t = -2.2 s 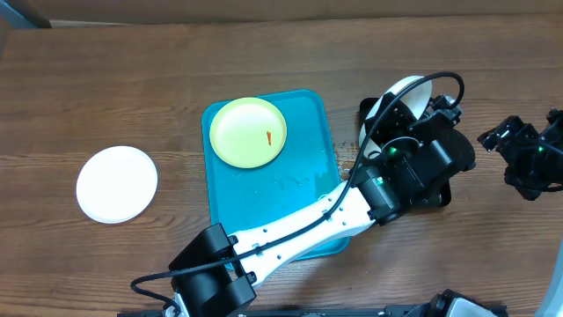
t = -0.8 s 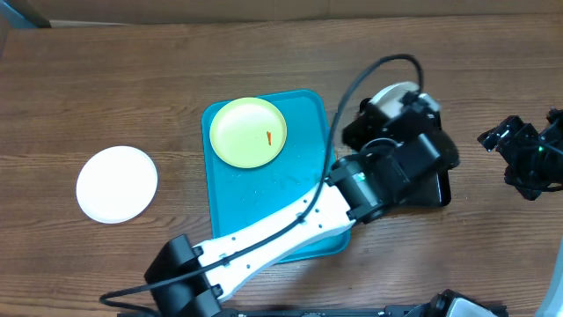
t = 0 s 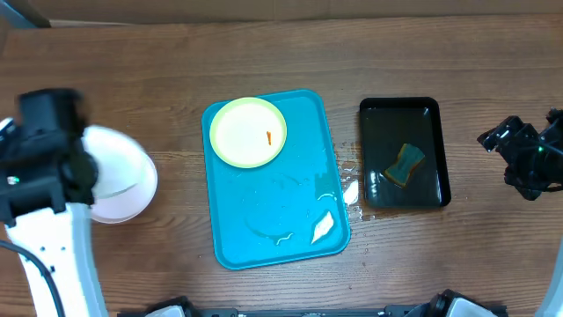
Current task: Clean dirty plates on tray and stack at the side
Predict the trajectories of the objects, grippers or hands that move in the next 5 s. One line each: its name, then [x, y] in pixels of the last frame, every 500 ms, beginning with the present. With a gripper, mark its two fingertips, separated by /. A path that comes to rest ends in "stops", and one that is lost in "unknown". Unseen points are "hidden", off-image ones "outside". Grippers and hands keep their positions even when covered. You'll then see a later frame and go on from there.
white plate: [107, 162] [110, 169] [113, 176] [116, 183] stops
yellow plate: [248, 132] [248, 132] [248, 132] [248, 132] [253, 142] [258, 151] [263, 161] [267, 168] [272, 176] stops
green and yellow sponge: [405, 165] [405, 165] [405, 165] [405, 165] [405, 165] [405, 165] [405, 165] [403, 166] [401, 167] [405, 175] [410, 179]
robot's left gripper: [47, 186]/[47, 186] [63, 212]/[64, 212] [71, 182]/[90, 162] [206, 129]/[227, 129] [201, 127]/[220, 126] [212, 140]/[218, 140] [225, 168]/[226, 168] [231, 184]/[240, 183] [227, 168]/[243, 167] stops
robot's right gripper: [481, 139]/[506, 172] [481, 139]/[506, 172] [481, 139]/[506, 172] [456, 138]/[487, 166] [438, 143]/[471, 168] [437, 146]/[470, 171] [438, 142]/[470, 167] [412, 145]/[434, 157] [404, 162]/[419, 172] [407, 174]/[412, 177] [404, 187]/[411, 192]

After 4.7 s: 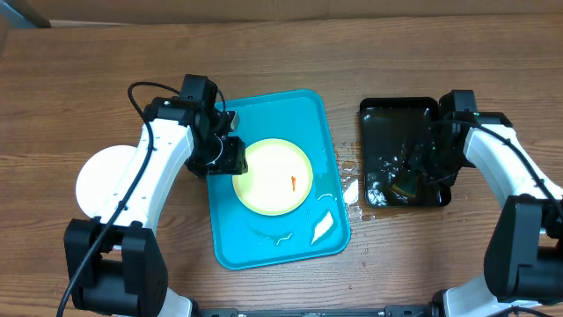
yellow plate: [273, 177] [273, 177] [273, 177] [273, 177] [273, 177] [273, 177] [273, 177] [273, 177] [274, 179] [274, 183] [275, 188]
green and yellow sponge: [408, 179] [412, 179] [409, 179] [410, 180] [415, 172] [414, 172] [411, 176] [410, 175] [411, 177] [404, 173] [376, 169]
robot's left gripper: [225, 170]/[245, 169] [224, 169]/[246, 168] [224, 169]/[246, 168] [223, 168]/[248, 167] [223, 166]/[248, 165] [222, 165]/[247, 164] [221, 165]/[247, 165] [218, 166]/[244, 166] [228, 178]/[237, 178] [236, 183]/[236, 183] [235, 186]/[235, 186]
robot's right gripper: [403, 169]/[422, 180] [406, 190]/[406, 190] [407, 155]/[428, 168] [414, 180]/[415, 180] [406, 154]/[426, 165] [417, 168]/[417, 168] [405, 164]/[425, 174] [413, 177]/[414, 177] [414, 180]/[414, 180] [414, 184]/[414, 185] [354, 172]/[355, 172]

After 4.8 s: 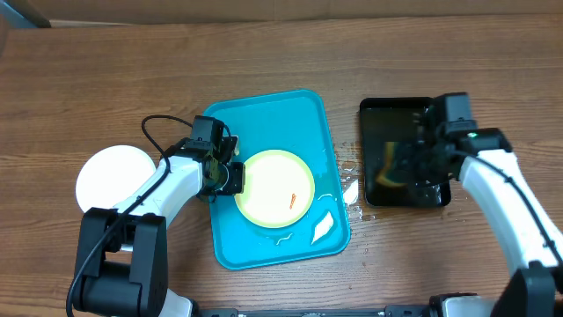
yellow plate: [274, 188] [275, 188] [276, 187] [277, 187] [278, 187] [276, 187] [290, 169] [346, 130] [382, 112] [387, 111] [377, 111]
green and yellow sponge: [393, 165] [350, 176] [307, 188] [304, 188] [334, 169] [377, 169] [398, 175] stops
robot's left gripper: [236, 185]/[236, 185] [235, 190]/[235, 190] [236, 191]/[236, 191] [239, 194]/[239, 194] [237, 194]/[237, 194] [235, 194]/[235, 194] [238, 168]/[238, 168] [304, 110]/[304, 110] [346, 89]/[346, 89] [365, 88]/[365, 88] [364, 88]/[364, 88]
robot's right gripper: [396, 166]/[396, 166] [302, 182]/[302, 182] [285, 194]/[286, 194] [318, 193]/[318, 193] [331, 168]/[331, 168] [399, 149]/[400, 149] [392, 150]/[423, 169] [440, 155]/[472, 188] stops

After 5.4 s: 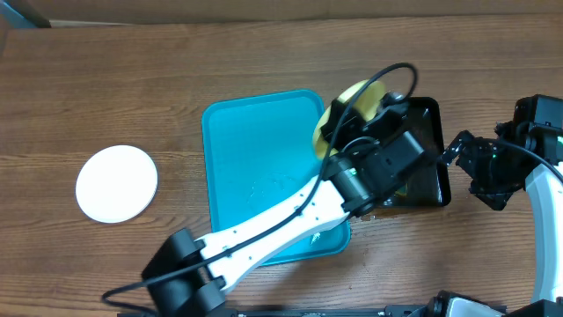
yellow plate: [350, 121] [209, 154] [103, 179] [112, 186] [116, 183] stops
robot's left gripper: [334, 101]/[334, 101] [142, 150]/[142, 150] [59, 219]/[60, 218] [73, 220]/[77, 216] [78, 199]/[97, 178] [188, 162]/[219, 165] [195, 162]/[241, 172] stops
robot's right gripper: [440, 158]/[473, 191] [440, 159]/[473, 191] [439, 160]/[473, 192] [439, 160]/[473, 192] [439, 160]/[473, 192] [415, 157]/[444, 176] [400, 155]/[435, 172] [394, 157]/[433, 166] [402, 181]/[444, 183] [411, 192]/[460, 175] [407, 193]/[456, 175]

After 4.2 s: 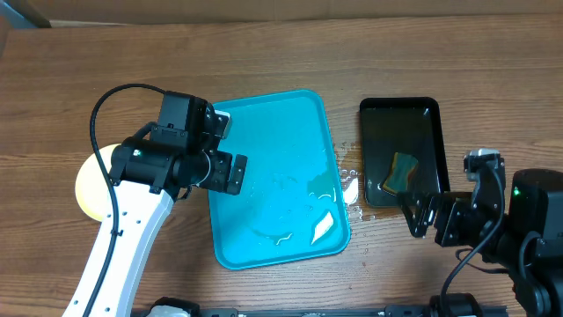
robot's left gripper: [195, 162]/[240, 172] [195, 162]/[241, 172] [194, 162]/[240, 172] [195, 162]/[240, 172] [195, 162]/[240, 172] [171, 165]/[224, 175] [162, 168]/[214, 171] [159, 180]/[208, 180] [166, 188]/[211, 185] stops
robot's right gripper: [400, 194]/[443, 197] [422, 203]/[479, 177] [402, 190]/[451, 171] [394, 188]/[440, 171] [391, 191]/[435, 174] stops

